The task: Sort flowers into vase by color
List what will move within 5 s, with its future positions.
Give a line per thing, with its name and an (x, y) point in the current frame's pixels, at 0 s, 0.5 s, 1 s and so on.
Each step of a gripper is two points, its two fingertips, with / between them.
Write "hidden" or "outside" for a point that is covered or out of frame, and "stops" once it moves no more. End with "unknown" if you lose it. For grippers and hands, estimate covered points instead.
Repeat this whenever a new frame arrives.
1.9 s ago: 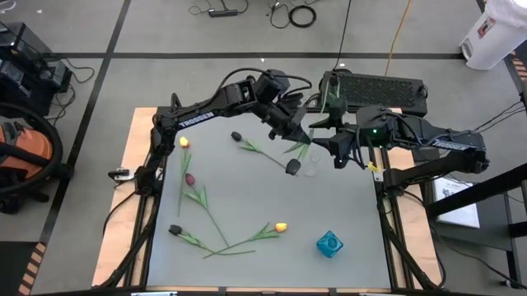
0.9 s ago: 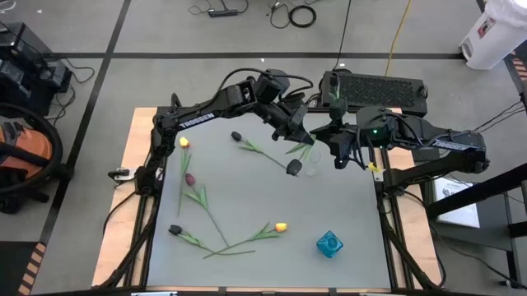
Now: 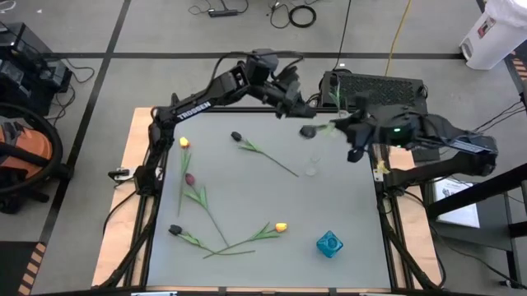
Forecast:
black tulip: (333, 127) (380, 100) (390, 93) (376, 95) (369, 88) (362, 82) (356, 80) (353, 80) (348, 88) (343, 99) (344, 97)
robot's left gripper: (313, 116)/(316, 114) (312, 105)/(315, 104) (314, 103)/(316, 102) (316, 104)/(317, 104) stops
robot's right gripper: (333, 121)/(333, 121) (387, 98)/(387, 98) (372, 100)/(372, 100) (367, 101)/(367, 101) (360, 91)/(360, 91) (355, 86)/(355, 86) (353, 82)/(353, 82) (349, 83)/(350, 83) (347, 84)/(350, 83) (350, 88)/(359, 84) (368, 94)/(379, 88)

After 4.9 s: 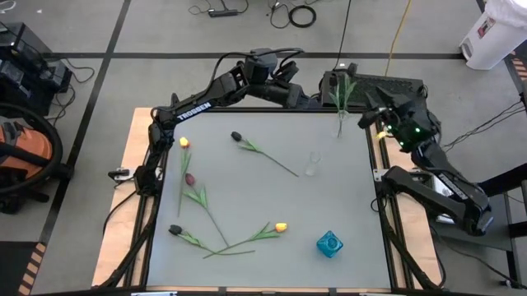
robot's left gripper: (317, 105)/(320, 105) (271, 113)/(278, 114) (246, 131)/(253, 131) (237, 172)/(244, 171) (250, 179)/(256, 176) (258, 152)/(263, 148) (255, 143)/(260, 138) (256, 154)/(261, 150) stops
robot's right gripper: (365, 92)/(375, 87) (367, 102)/(376, 96) (363, 107)/(372, 100) (360, 114)/(369, 107) (359, 116)/(368, 109) stops

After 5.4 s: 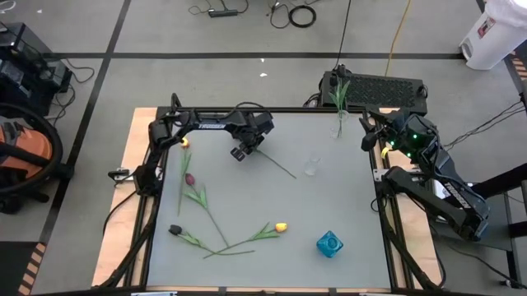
black tulip: (259, 152) (259, 152) (258, 154) (260, 153) (264, 149) (268, 138) (276, 118) (290, 92) (306, 77) (324, 86) (332, 98)
robot's left gripper: (252, 150)/(257, 145) (248, 150)/(253, 146) (248, 150)/(253, 146) (251, 150)/(251, 149) (258, 149)/(258, 149) (264, 130)/(265, 129) (274, 107)/(275, 107) (285, 82)/(286, 83) (306, 64)/(307, 65) (330, 83)/(330, 84) (337, 96)/(337, 96)
robot's right gripper: (359, 118)/(368, 112) (359, 118)/(368, 112) (359, 118)/(368, 112) (359, 118)/(368, 112) (359, 118)/(368, 112) (359, 119)/(368, 112) (359, 119)/(367, 112) (359, 119)/(367, 112) (359, 118)/(367, 113) (352, 123)/(357, 116) (356, 113)/(359, 104)

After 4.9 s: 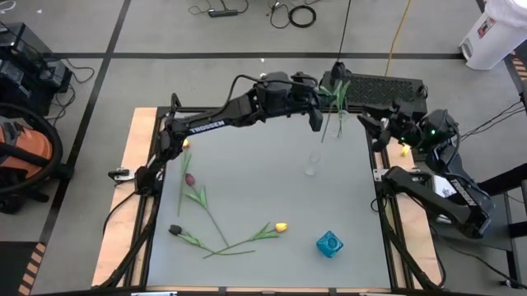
black tulip: (332, 98) (334, 99) (336, 106) (338, 110) (339, 114) (339, 114) (341, 113) (345, 109) (363, 99) (395, 90) (400, 95)
robot's left gripper: (336, 95)/(336, 96) (339, 97)/(339, 98) (341, 105)/(341, 105) (342, 112)/(342, 113) (340, 115)/(341, 116) (341, 115)/(341, 116) (341, 115)/(341, 115) (339, 111)/(341, 115) (323, 98)/(329, 107) (286, 72)/(293, 80) (240, 60)/(248, 67)
robot's right gripper: (357, 115)/(361, 106) (345, 113)/(346, 103) (335, 127)/(333, 117) (331, 130)/(330, 119) (331, 128)/(330, 121) (330, 124)/(330, 124) (338, 119)/(338, 119) (342, 116)/(342, 116) (356, 100)/(356, 100) (392, 87)/(393, 87) (400, 99)/(400, 99)

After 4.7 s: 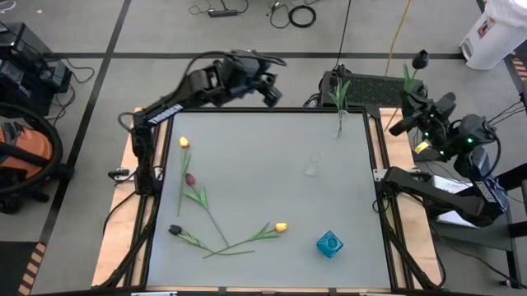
black tulip: (406, 89) (395, 99) (384, 92) (373, 86) (365, 80) (358, 78) (351, 79) (347, 86) (343, 97) stops
robot's left gripper: (267, 67)/(275, 74) (224, 58)/(233, 65) (191, 64)/(201, 71) (193, 88)/(202, 92) (214, 99)/(223, 103) (221, 96)/(229, 100) (222, 96)/(230, 100) (223, 95)/(230, 98) (224, 97)/(232, 101) (225, 98)/(233, 102) (228, 129)/(234, 133)
robot's right gripper: (401, 91)/(401, 91) (385, 99)/(385, 99) (370, 93)/(370, 93) (366, 85)/(366, 85) (360, 77)/(360, 77) (353, 76)/(353, 76) (348, 77)/(348, 77) (346, 79)/(349, 78) (349, 85)/(355, 82) (359, 95)/(368, 90) (362, 107)/(370, 99)

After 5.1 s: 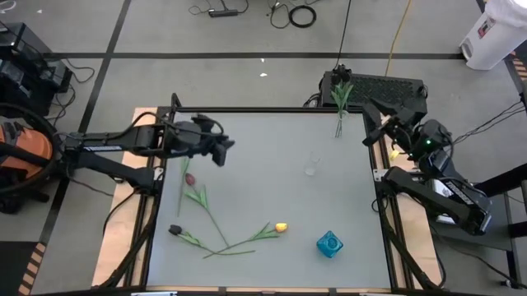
yellow tulip: (252, 238) (252, 238) (252, 238) (252, 238) (252, 238) (252, 238) (252, 238) (251, 237) (251, 228) (254, 203) (257, 183)
robot's left gripper: (230, 138)/(235, 143) (232, 183)/(236, 189) (243, 216)/(245, 224) (247, 225)/(250, 233) (254, 228)/(257, 237) (251, 236)/(255, 244) (252, 234)/(255, 242) (253, 236)/(253, 236) (257, 228)/(257, 228) (270, 208)/(270, 208) (261, 168)/(261, 168)
robot's right gripper: (361, 107)/(369, 100) (359, 110)/(367, 102) (359, 110)/(367, 103) (359, 110)/(366, 103) (359, 110)/(366, 103) (359, 110)/(366, 103) (358, 111)/(366, 104) (358, 111)/(366, 104) (358, 111)/(366, 104) (358, 111)/(366, 104) (355, 117)/(361, 109)

